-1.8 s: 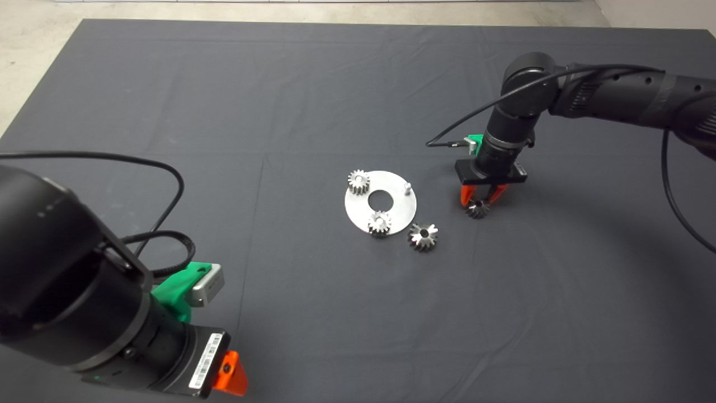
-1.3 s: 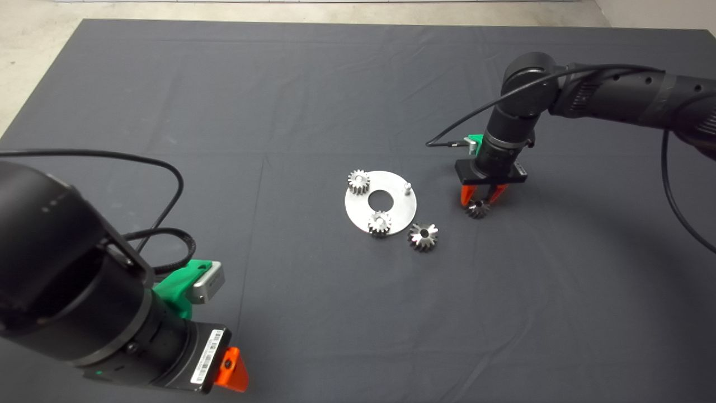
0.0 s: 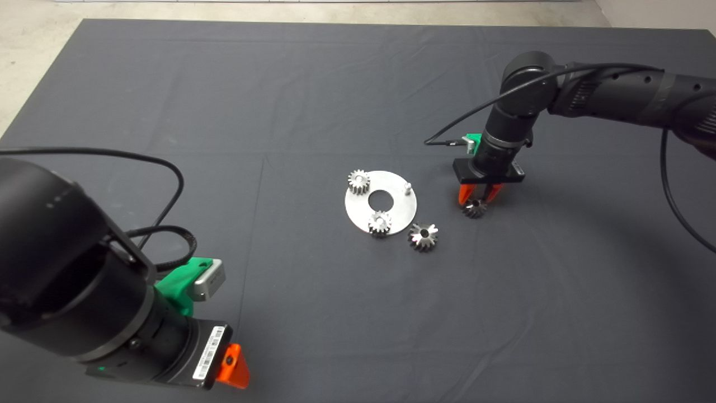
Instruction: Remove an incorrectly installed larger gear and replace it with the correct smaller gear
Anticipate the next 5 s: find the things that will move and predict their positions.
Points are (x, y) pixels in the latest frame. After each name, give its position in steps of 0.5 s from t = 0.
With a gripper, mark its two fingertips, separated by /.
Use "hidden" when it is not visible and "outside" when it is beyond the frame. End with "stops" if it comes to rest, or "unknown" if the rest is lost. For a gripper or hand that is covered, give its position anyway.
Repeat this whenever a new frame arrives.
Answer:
small silver gear: (474, 208) (475, 193) (473, 172) (453, 180) (436, 183) (423, 180) (409, 177) (414, 180) (416, 183) stops
robot's left gripper: (156, 376)/(229, 380) (158, 378)/(231, 381) (164, 374)/(234, 378) (164, 378)/(234, 381) (166, 371)/(235, 374) (166, 355)/(234, 357) (171, 345)/(237, 348) (177, 343)/(242, 346) (177, 351)/(243, 354) stops
robot's right gripper: (467, 205)/(483, 205) (469, 190)/(485, 190) (467, 170)/(484, 169) (440, 187)/(457, 183) (434, 180)/(450, 176) (419, 184)/(434, 180) (403, 176)/(419, 172) (410, 174)/(426, 172) (411, 179)/(427, 178) stops

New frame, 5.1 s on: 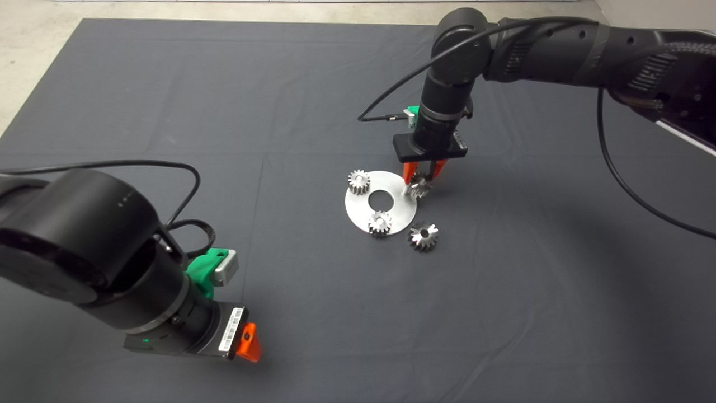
robot's right gripper: (412, 184)/(428, 183) (410, 187)/(426, 186) (402, 183)/(417, 182) (399, 181)/(414, 180) (401, 179)/(416, 177) (404, 176)/(420, 175) (406, 176)/(421, 175) (405, 176)/(420, 175) (404, 176)/(419, 175) (401, 179)/(416, 178) (400, 186)/(415, 184)

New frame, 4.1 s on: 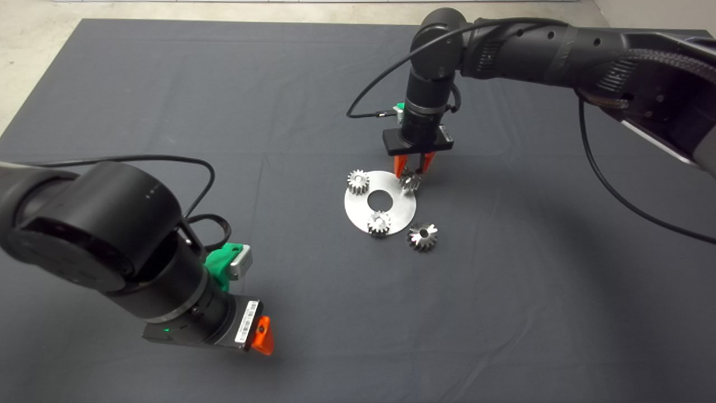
robot's right gripper: (403, 176)/(418, 175) (400, 183)/(415, 181) (400, 186)/(415, 184) (400, 186)/(415, 185) (399, 187)/(415, 185) (398, 187)/(416, 185) (394, 188)/(417, 185) (391, 188)/(420, 185) (388, 192)/(424, 185) (407, 208)/(453, 196) (434, 229)/(487, 217)

